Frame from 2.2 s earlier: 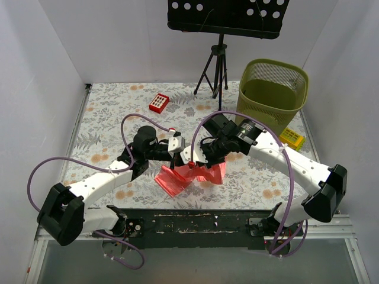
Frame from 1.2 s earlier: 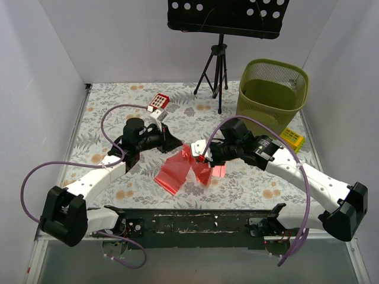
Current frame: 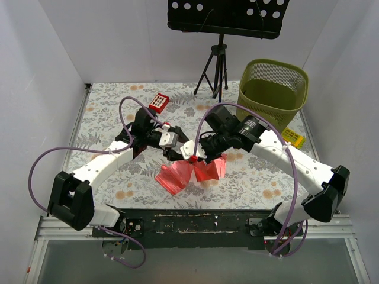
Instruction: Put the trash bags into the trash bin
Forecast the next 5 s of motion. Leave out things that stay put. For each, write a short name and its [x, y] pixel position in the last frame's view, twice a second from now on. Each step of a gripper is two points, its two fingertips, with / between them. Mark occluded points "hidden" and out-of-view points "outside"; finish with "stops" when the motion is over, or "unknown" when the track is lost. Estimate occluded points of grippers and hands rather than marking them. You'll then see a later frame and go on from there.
red trash bag: [174, 177] [174, 176] [174, 176] [172, 171] [173, 171] [174, 172] [174, 171] [142, 137] [129, 108] [127, 103] [126, 103]
red trash bag: [210, 168] [210, 167] [210, 167] [209, 167] [212, 160] [214, 153] [217, 151] [219, 149] [220, 143] [206, 119] [185, 84]
robot's left gripper: [196, 147]/[192, 159] [198, 161]/[197, 163] [191, 155]/[191, 156] [175, 144]/[176, 144] [171, 144]/[172, 145] [180, 162]/[180, 171] [180, 176]/[178, 180] [148, 134]/[149, 136] [121, 101]/[123, 103] [125, 101]/[138, 109] [165, 134]/[175, 151]
robot's right gripper: [196, 158]/[196, 158] [198, 158]/[198, 158] [195, 155]/[195, 155] [195, 166]/[195, 166] [206, 151]/[206, 151] [221, 124]/[221, 124] [228, 126]/[228, 126] [231, 123]/[231, 123] [230, 115]/[230, 115] [208, 88]/[208, 88] [181, 27]/[181, 27]

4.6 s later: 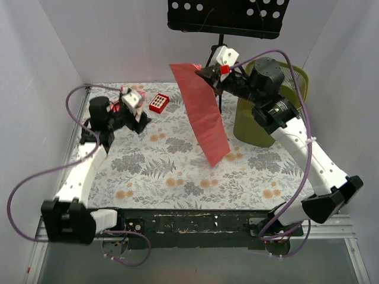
red trash bag: [201, 111] [179, 74] [168, 67] [177, 86] [175, 122] [170, 138] [169, 131] [169, 131] [169, 131] [169, 131] [170, 136]
robot's left gripper: [139, 107]/[151, 119] [163, 126]/[175, 143] [160, 113]/[173, 127] [181, 122]/[182, 123] [175, 156]/[176, 157] [177, 133]/[177, 133] [177, 124]/[177, 123] [177, 124]/[177, 123] [177, 125]/[177, 124] [177, 125]/[177, 124] [177, 131]/[177, 125]
robot's right gripper: [196, 70]/[196, 70] [178, 24]/[178, 24] [168, 28]/[168, 28] [186, 30]/[186, 30] [191, 97]/[196, 90] [209, 103]/[216, 91] [195, 148]/[193, 135] [187, 148]/[184, 135] [182, 143]/[179, 132] [181, 143]/[178, 132] [178, 136]/[178, 136]

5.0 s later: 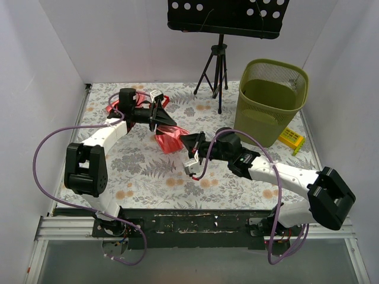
red trash bag: [170, 137] [173, 137] [175, 138] [176, 138] [176, 138] [175, 137] [174, 137] [174, 136] [176, 133] [176, 132] [177, 130]
robot's left gripper: [176, 131]/[176, 124] [150, 113]/[155, 122] [176, 120]/[175, 134] [177, 128]/[177, 134] [179, 132]/[179, 134] [184, 129]/[184, 130] [187, 123]/[187, 125] [189, 117]/[189, 118] [195, 113]/[195, 114] stops
robot's right gripper: [179, 137]/[179, 137] [192, 131]/[192, 131] [192, 134]/[192, 134] [192, 134]/[192, 134] [190, 131]/[190, 131] [185, 127]/[185, 127] [188, 124]/[188, 124] [187, 123]/[187, 123] [194, 117]/[194, 117] stops

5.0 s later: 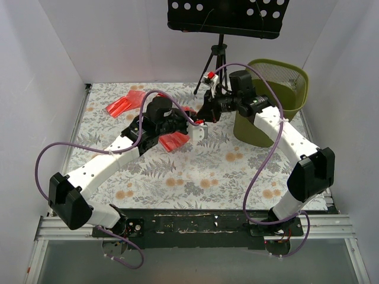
robot's left gripper: [196, 113]/[196, 115] [198, 113]/[198, 114] [197, 111]/[197, 113] [196, 106]/[196, 108] [194, 107]/[194, 108] [195, 113]/[195, 114] [189, 105]/[189, 107] [192, 98]/[192, 100] [193, 109]/[193, 110] [191, 102]/[191, 104] [189, 102]/[189, 103]
robot's right gripper: [193, 119]/[193, 119] [195, 113]/[195, 113] [193, 113]/[193, 113] [193, 115]/[193, 115] [191, 112]/[191, 112] [188, 110]/[188, 110] [189, 111]/[189, 111] [187, 108]/[187, 108] [191, 105]/[191, 105] [192, 108]/[192, 108] [190, 105]/[190, 105]

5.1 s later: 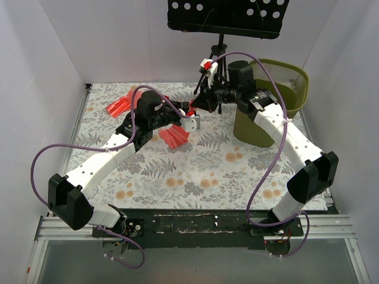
red trash bag: [177, 127] [177, 127] [178, 125] [179, 127] [179, 128] [176, 129] [179, 129] [184, 131] stops
robot's left gripper: [189, 103]/[189, 104] [191, 100]/[191, 101] [192, 95]/[192, 97] [191, 103]/[191, 105] [191, 106]/[192, 108] [190, 104]/[190, 106] [191, 105]/[191, 106] [194, 104]/[194, 105] [188, 113]/[189, 115] [151, 83]/[170, 102] [166, 113]/[177, 129]
robot's right gripper: [191, 104]/[191, 104] [190, 105]/[190, 105] [188, 110]/[188, 110] [194, 103]/[194, 103] [191, 103]/[191, 103] [190, 108]/[190, 108] [189, 111]/[189, 111] [190, 117]/[190, 117] [191, 106]/[191, 106] [192, 101]/[192, 101] [193, 105]/[193, 105]

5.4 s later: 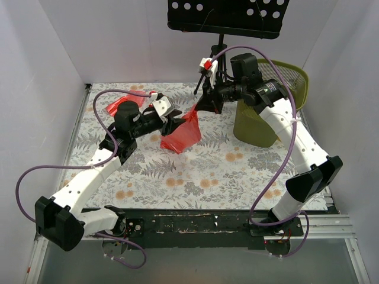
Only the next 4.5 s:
red trash bag: [182, 133] [176, 128] stops
robot's left gripper: [182, 112]/[186, 119] [180, 106]/[181, 107] [178, 105]/[179, 106] [177, 104]/[178, 106] [176, 108]/[177, 109] [177, 109]/[177, 110] [177, 109]/[178, 111] [178, 104]/[179, 105] [179, 103]/[180, 107] [178, 102]/[179, 103]
robot's right gripper: [195, 107]/[195, 107] [196, 112]/[196, 112] [195, 119]/[196, 113] [198, 105]/[199, 100] [196, 100]/[197, 95] [196, 100]/[196, 95] [190, 110]/[190, 103] [188, 105]/[188, 105] [181, 99]/[181, 99] [178, 105]/[178, 105]

